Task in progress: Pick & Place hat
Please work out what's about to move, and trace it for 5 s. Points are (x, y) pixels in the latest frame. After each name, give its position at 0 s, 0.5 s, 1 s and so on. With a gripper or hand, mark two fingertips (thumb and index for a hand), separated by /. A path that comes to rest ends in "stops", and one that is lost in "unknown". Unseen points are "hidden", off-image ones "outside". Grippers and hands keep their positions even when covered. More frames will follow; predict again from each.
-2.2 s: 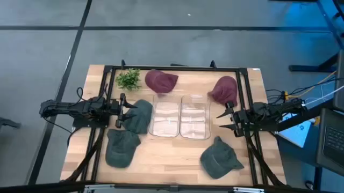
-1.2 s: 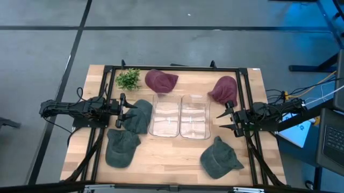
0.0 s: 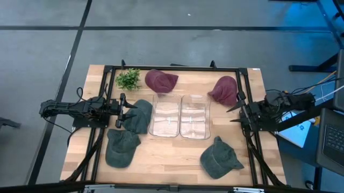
robot's right gripper: (229, 121)/(226, 112) (225, 126)/(222, 118) (220, 136)/(215, 128) (218, 147)/(213, 139) (222, 156)/(220, 150) (231, 165)/(230, 159) (231, 158)/(232, 152) (232, 153)/(234, 147) (231, 153)/(233, 147) (229, 153)/(232, 147) (229, 153)/(231, 148)

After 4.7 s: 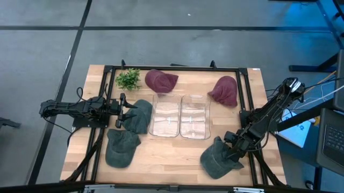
dark green cap: (220, 159) (221, 156) (220, 156) (216, 159) (214, 160) (216, 158) (219, 156) (221, 154) (209, 135) (198, 109) (196, 96)
person's hand: outside outside outside outside outside outside outside outside (41, 59)/(45, 65) (81, 55)/(80, 61) (144, 38)/(139, 43)
robot's right gripper: (229, 154)/(231, 148) (229, 152)/(231, 148) (230, 151)/(230, 150) (228, 156)/(228, 155) (225, 158)/(225, 157) (224, 156)/(224, 155) (229, 154)/(228, 153) (238, 150)/(237, 149) (225, 137)/(224, 136) (203, 102)/(203, 100) (201, 87)/(202, 86)

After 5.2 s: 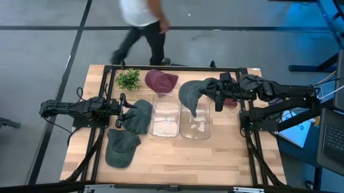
dark green cap: (196, 95) (196, 103) (199, 108) (199, 112) (197, 118) (194, 120) stops
person's hand: (168, 27)/(163, 33) (216, 20)/(211, 25) (259, 7)/(253, 10) outside outside outside outside outside outside outside outside
robot's right gripper: (201, 89)/(201, 88) (201, 97)/(201, 96) (204, 104)/(204, 103) (204, 109)/(204, 108) (201, 113)/(201, 112) (200, 117)/(200, 116) (200, 116)/(200, 116) (200, 116)/(200, 115) (200, 115)/(201, 112) (199, 116)/(201, 110) (200, 112)/(201, 107)

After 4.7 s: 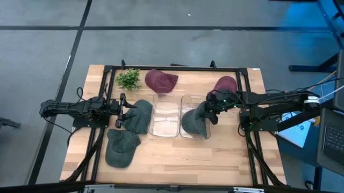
robot's right gripper: (200, 115)/(201, 110) (200, 111)/(201, 106) (202, 105)/(203, 99) (209, 117)/(210, 113) (216, 125)/(216, 122) (224, 132)/(223, 129) (219, 120)/(221, 116) (219, 109)/(222, 105) (218, 103)/(223, 98) (217, 105)/(223, 100) (217, 105)/(220, 103)

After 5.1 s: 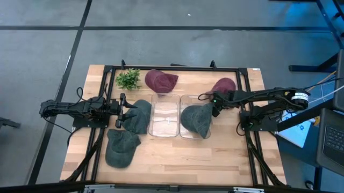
maroon cap: (223, 92) (223, 93) (221, 94) (219, 93) (208, 89) (200, 82) (191, 85) (184, 97) (182, 108) (176, 113) (173, 116)
robot's right gripper: (217, 105)/(219, 103) (220, 105)/(220, 105) (217, 103)/(217, 103) (218, 94)/(218, 94) (217, 80)/(217, 80) (209, 72)/(209, 72) (198, 73)/(198, 73) (192, 83)/(192, 83) (190, 93)/(190, 93) (182, 100)/(182, 100) (179, 103)/(179, 103)

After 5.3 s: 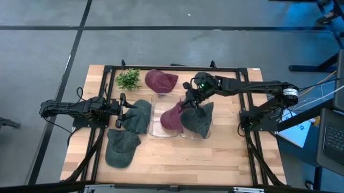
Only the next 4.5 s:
maroon cap: (173, 117) (171, 115) (168, 113) stops
robot's right gripper: (180, 106)/(180, 106) (180, 110)/(180, 110) (173, 109)/(173, 109) (173, 108)/(173, 106) (176, 109)/(175, 106) (184, 108)/(184, 104) (204, 102)/(204, 97) (221, 106)/(220, 101) (223, 111)/(222, 107) (224, 115)/(222, 110)

